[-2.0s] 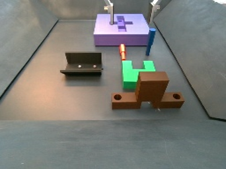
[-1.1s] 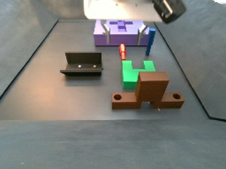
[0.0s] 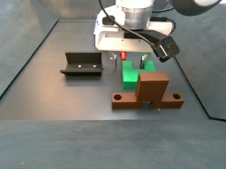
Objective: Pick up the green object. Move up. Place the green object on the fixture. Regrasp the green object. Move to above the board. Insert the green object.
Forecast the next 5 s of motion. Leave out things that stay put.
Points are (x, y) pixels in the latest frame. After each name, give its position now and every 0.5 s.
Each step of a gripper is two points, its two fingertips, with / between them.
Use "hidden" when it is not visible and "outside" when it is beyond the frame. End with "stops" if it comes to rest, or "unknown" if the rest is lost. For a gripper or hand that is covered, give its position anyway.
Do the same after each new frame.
green U-shaped block: (139, 74) (139, 74) (139, 74) (141, 74) (141, 73) (141, 71) (142, 70) (136, 64) (130, 58) (122, 55) (114, 53)
gripper: (115, 66)/(139, 67) (115, 67)/(139, 68) (115, 67)/(139, 68) (121, 67)/(132, 68) (121, 66)/(132, 67) (122, 67)/(133, 67) (120, 61)/(132, 61) (122, 53)/(134, 53) (114, 48)/(126, 49) (101, 43)/(113, 45) (87, 38)/(100, 40)

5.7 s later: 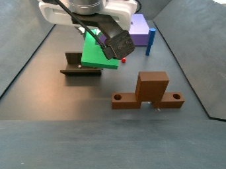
green U-shaped block: (101, 51) (92, 50) (87, 50) (86, 53) (85, 55) (84, 56) stops
gripper: (84, 37)/(96, 39) (77, 35)/(89, 38) (68, 35)/(80, 37) (68, 39)/(79, 41) (69, 41)/(80, 43) (67, 42)/(79, 43) (58, 38)/(84, 42) (54, 37)/(81, 41) (52, 41)/(79, 43) (51, 43)/(79, 45) (55, 40)/(83, 42)

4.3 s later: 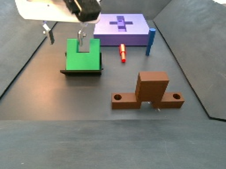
green U-shaped block: (83, 56) (83, 56) (83, 56) (83, 56) (83, 56) (83, 56) (80, 55) (79, 55) (79, 54) (80, 53) (73, 30)
gripper: (51, 42)/(79, 44) (53, 42)/(81, 43) (55, 38)/(82, 40) (55, 43)/(81, 45) (56, 42)/(82, 44) (55, 44)/(81, 46) (55, 46)/(81, 49) (63, 46)/(74, 48) (62, 46)/(74, 47) (64, 43)/(75, 44) (55, 23)/(68, 25)

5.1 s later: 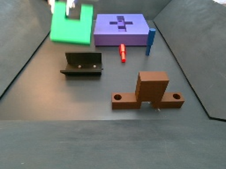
green U-shaped block: (72, 24) hidden hidden hidden hidden hidden (122, 1) (121, 6) (121, 11) (122, 13) (123, 15)
gripper: (53, 16)/(67, 17) outside outside outside outside outside outside outside (106, 1)/(115, 2) (108, 4)/(117, 5) (110, 6)/(119, 7)

